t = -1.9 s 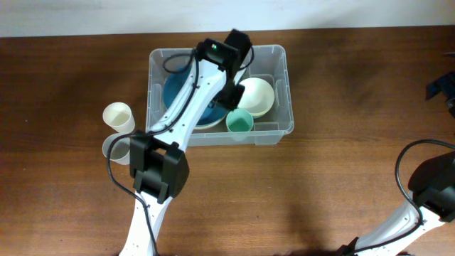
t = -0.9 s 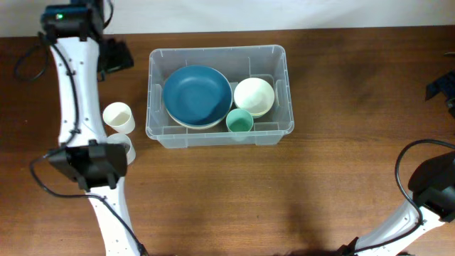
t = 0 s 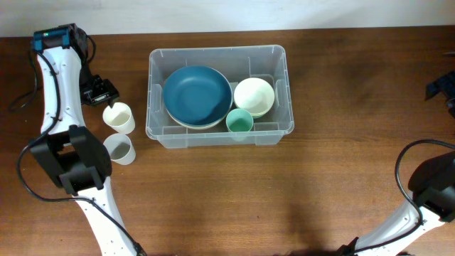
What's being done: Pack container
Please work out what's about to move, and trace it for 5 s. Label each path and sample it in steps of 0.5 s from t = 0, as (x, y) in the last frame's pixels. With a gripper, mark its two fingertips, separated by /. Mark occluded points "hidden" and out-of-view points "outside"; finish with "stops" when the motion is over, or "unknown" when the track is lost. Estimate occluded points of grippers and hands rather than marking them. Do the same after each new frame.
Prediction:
cream cup: (119, 118) (119, 118) (119, 117) (102, 100) (109, 70) (176, 64) (222, 81) (233, 99) (242, 113) (241, 115) (240, 119)
robot's left gripper: (78, 122)/(112, 106) (86, 127)/(119, 112) (101, 128)/(122, 118) (98, 112)/(99, 111) (81, 76)/(81, 76) (173, 60)/(173, 60) (219, 83)/(219, 83) (223, 98)/(223, 98) (230, 105)/(230, 105) (229, 107)/(229, 107) (226, 106)/(230, 107)

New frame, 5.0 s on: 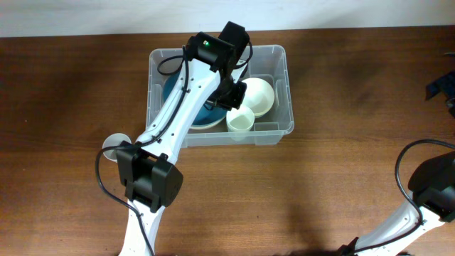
grey cup: (119, 149) (119, 149) (119, 149) (119, 149) (119, 149) (119, 149) (105, 127) (87, 100) (125, 77) (227, 72) (239, 96)
robot's left gripper: (226, 106)/(230, 107) (205, 87)/(237, 95) (93, 77)/(132, 67) (77, 147)/(114, 127) (80, 165)/(111, 142) (91, 173)/(120, 150) (103, 166)/(113, 158) (100, 148)/(100, 148) (99, 63)/(99, 63) (221, 75)/(221, 75) (225, 99)/(226, 99)

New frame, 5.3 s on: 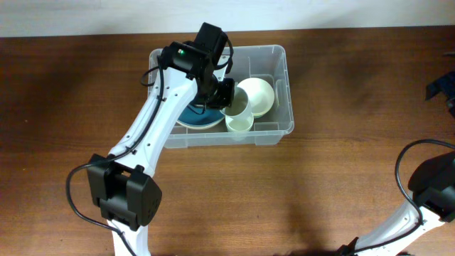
grey cup: (236, 104) (234, 105) (238, 115) stops
robot's left gripper: (224, 105)/(224, 105) (222, 106)/(222, 106) (217, 110)/(227, 111) (202, 84)/(237, 90) (125, 78)/(166, 76) (83, 87)/(131, 77) (97, 85)/(144, 81) (129, 68)/(169, 75) (132, 75)/(172, 86) (129, 117)/(171, 128) (119, 141)/(165, 150)

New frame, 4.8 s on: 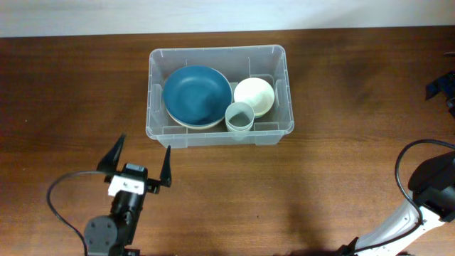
robot's left gripper: (123, 135)/(167, 145) (118, 148)/(163, 156) (117, 152)/(160, 158) (124, 159)/(164, 165) stops
robot's right gripper: (429, 99)/(453, 130) (429, 99)/(453, 130) (429, 99)/(453, 130) (429, 99)/(453, 130) (429, 99)/(453, 130) (429, 99)/(453, 130) (429, 99)/(453, 130) (425, 70)/(452, 100) (390, 43)/(427, 64) (342, 109)/(386, 112) (341, 135)/(386, 137)

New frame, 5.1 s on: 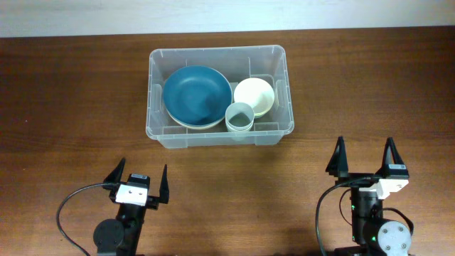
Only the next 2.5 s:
robot's right gripper: (342, 137)/(386, 139) (335, 146)/(378, 146) (321, 156)/(360, 155) stops

